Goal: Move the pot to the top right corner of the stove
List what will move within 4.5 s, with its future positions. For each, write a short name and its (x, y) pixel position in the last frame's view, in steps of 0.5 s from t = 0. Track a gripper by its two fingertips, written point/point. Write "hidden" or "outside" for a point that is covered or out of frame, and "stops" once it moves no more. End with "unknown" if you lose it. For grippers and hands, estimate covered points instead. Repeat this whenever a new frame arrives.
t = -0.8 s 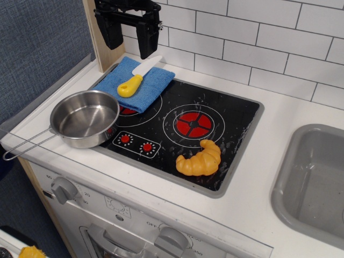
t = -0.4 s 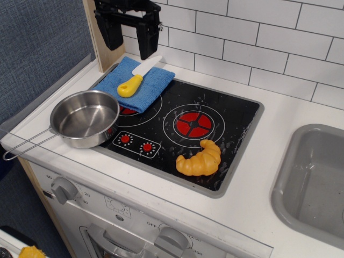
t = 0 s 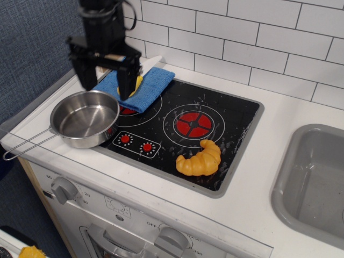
silver pot with wire handle: (84, 119) (85, 119) (89, 117) (93, 104) (119, 69) (182, 75) (210, 92) (227, 101) (230, 106) (231, 108)
black robot gripper: (89, 90)/(124, 100) (98, 105)/(135, 111) (109, 113)/(137, 118) (113, 94)/(126, 99) (141, 65)/(148, 69) (202, 77)/(206, 83) (226, 99)/(229, 106) (237, 111)/(241, 120) (226, 106)/(239, 120) (199, 85)/(226, 105)

